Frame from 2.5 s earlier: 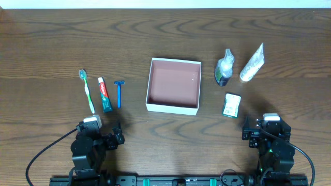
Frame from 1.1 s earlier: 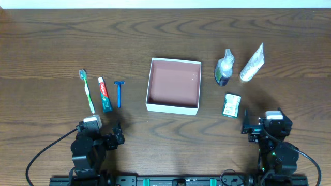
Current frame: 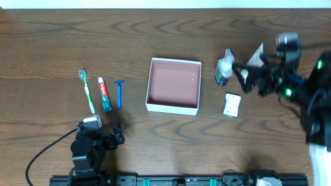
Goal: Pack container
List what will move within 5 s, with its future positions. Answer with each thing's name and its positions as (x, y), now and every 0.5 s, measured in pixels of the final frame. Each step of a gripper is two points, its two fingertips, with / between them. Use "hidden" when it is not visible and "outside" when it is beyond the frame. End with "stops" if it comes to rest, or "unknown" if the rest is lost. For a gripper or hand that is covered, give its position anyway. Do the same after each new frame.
clear pump bottle: (224, 69) (224, 69) (224, 69) (224, 69) (223, 69) (227, 63) (214, 58) (193, 63) (193, 70) (193, 73) (193, 73)
robot's right gripper: (234, 66)/(259, 57) (218, 43)/(244, 42) (217, 60)/(239, 60) (217, 67)/(234, 66) (220, 67)/(231, 67) (225, 65)/(234, 65) (215, 55)/(225, 53) (187, 67)/(196, 67) (188, 71)/(198, 71) (179, 64)/(205, 64) (249, 46)/(276, 54)

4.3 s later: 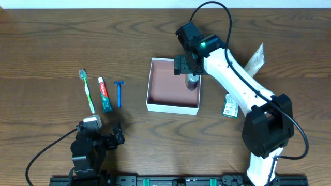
white lotion tube: (253, 65) (253, 65) (253, 65) (255, 62) (239, 64) (213, 73) (192, 83) (190, 86) stops
robot's right gripper: (181, 69)/(205, 69) (213, 46)/(243, 50) (253, 56)/(274, 62) (258, 63)/(258, 63) (254, 65)/(254, 65) (203, 74)/(203, 74) (194, 82)/(194, 82) (192, 84)/(192, 84) (189, 85)/(189, 85) (186, 85)/(191, 84) (186, 77)/(206, 73)

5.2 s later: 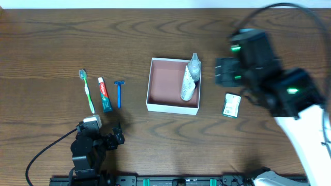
green and white soap packet: (232, 105) (232, 105) (231, 105) (229, 103) (226, 95) (212, 91) (162, 92) (165, 75) (165, 72) (164, 77) (164, 78)
robot's right gripper: (214, 66)/(238, 65) (234, 89)/(255, 96) (224, 99)/(240, 104) (224, 101)/(236, 105) (225, 104)/(235, 106) (208, 89)/(219, 88) (152, 99)/(161, 91) (166, 80)/(174, 75) (161, 80)/(169, 74) (161, 83)/(166, 75) (161, 80)/(167, 67)

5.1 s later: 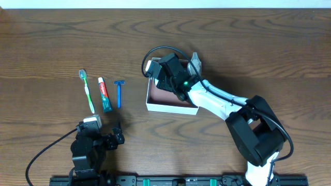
robot's left gripper: (96, 118)/(121, 117) (96, 118)/(121, 117) (94, 118)/(120, 117) (93, 112)/(119, 112) (81, 93)/(107, 87) (74, 86)/(96, 77) (75, 85)/(93, 80) (77, 85)/(91, 82) (81, 82)/(85, 81) (77, 61)/(89, 60) (81, 86)/(93, 83)
robot's right gripper: (161, 80)/(167, 65) (148, 67)/(162, 43) (245, 57)/(275, 61) (260, 60)/(284, 74) stops

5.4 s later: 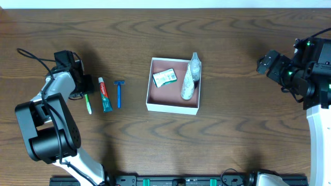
green toothbrush: (85, 92) (87, 96) (114, 73) (155, 74) (157, 83) stops
Colgate toothpaste tube: (104, 95) (104, 95) (104, 95) (104, 95) (104, 95) hidden hidden (104, 95) (103, 95) (103, 95) (104, 87)
robot's left gripper: (84, 83)/(91, 81) (88, 85)/(89, 85) (118, 60)/(119, 60) (168, 62)/(169, 62) (164, 71)/(165, 71) (157, 72)/(169, 74) (145, 58)/(161, 60) (97, 82)/(114, 79) (99, 86)/(109, 84) (101, 86)/(110, 84) (105, 89)/(107, 89)

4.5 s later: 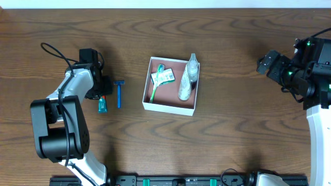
Colgate toothpaste tube: (102, 96) (104, 87) (127, 77) (162, 75) (165, 83) (171, 91) stops
blue razor: (119, 93) (119, 93) hidden hidden (119, 93) hidden (119, 93) (119, 93) (118, 97) (126, 71) (156, 74)
robot's left gripper: (101, 86)/(110, 84) (105, 88)/(107, 88) (130, 60)/(131, 60) (170, 62)/(171, 63) (169, 71)/(173, 72) (158, 59)/(169, 62) (109, 75)/(121, 74) (117, 86)/(125, 86) (121, 90)/(124, 89) (125, 61)/(126, 62) (170, 67)/(171, 67)

